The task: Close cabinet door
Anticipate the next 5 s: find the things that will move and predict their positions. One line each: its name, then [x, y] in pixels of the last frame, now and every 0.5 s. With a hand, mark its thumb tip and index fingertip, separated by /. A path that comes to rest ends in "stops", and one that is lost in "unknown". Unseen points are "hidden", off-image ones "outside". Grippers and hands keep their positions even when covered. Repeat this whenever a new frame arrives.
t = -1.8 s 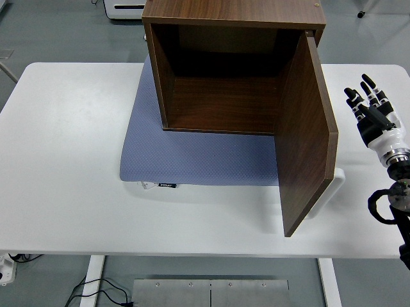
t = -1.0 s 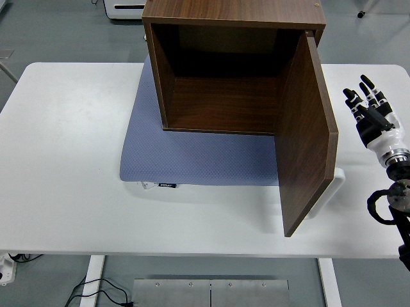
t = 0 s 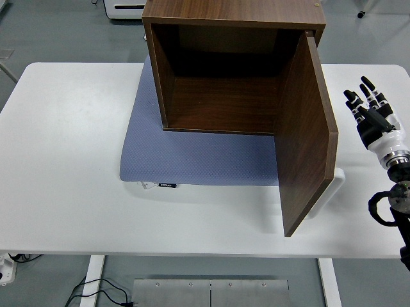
black and white robot hand: [346, 91]/[363, 77] [346, 91]/[363, 77] [345, 90]/[361, 76] [354, 96]/[371, 79] [363, 105]/[379, 84] [366, 127]/[380, 101] [367, 151]/[379, 121] [365, 176]/[370, 143] [355, 200]/[349, 162] [339, 224]/[332, 182] [322, 241]/[315, 197]
human hand on the right: outside outside outside outside [334, 1]/[339, 2] [354, 4]/[362, 3] outside outside outside outside outside

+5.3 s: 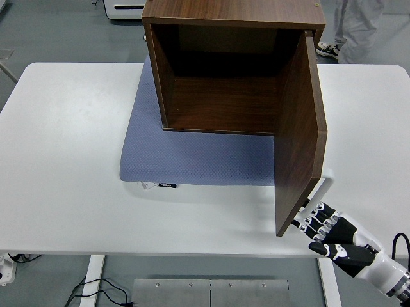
wooden cabinet door with white handle: [298, 134] [285, 133] [269, 129] [256, 121] [247, 113] [240, 105] [236, 100] [233, 95] [231, 89] [230, 86] [230, 82]
black and white robot hand: [310, 246]/[304, 200] [293, 237]/[281, 189] [270, 223]/[255, 177] [258, 208]/[247, 164] [247, 201]/[234, 156] [236, 194]/[221, 148] [226, 187]/[211, 142] [218, 170]/[207, 128] [202, 160]/[195, 120] [190, 153]/[187, 117] [197, 137]/[196, 104]

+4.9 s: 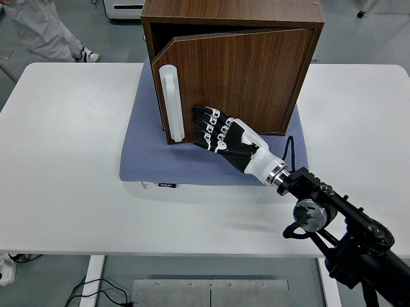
black and white robot hand: [194, 142]/[193, 108] [208, 115]/[211, 84] [217, 101]/[227, 76] [217, 112]/[222, 83] [225, 115]/[229, 85] [247, 136]/[240, 100] [293, 153]/[285, 117] [327, 146]/[324, 114] [346, 126]/[356, 101] [338, 106]/[351, 89] [327, 88]/[341, 74]
human hand on the left: outside outside outside outside outside outside [15, 29]/[15, 36] [40, 25]/[39, 31] [41, 24]/[40, 30] [36, 31]/[35, 36] [33, 33]/[32, 38]
human hand on the right: [9, 2]/[6, 4] outside outside outside outside [68, 1]/[70, 4] [84, 3]/[85, 8] [108, 6]/[110, 11] [115, 10]/[117, 15] [106, 11]/[108, 15] [102, 11]/[105, 15]

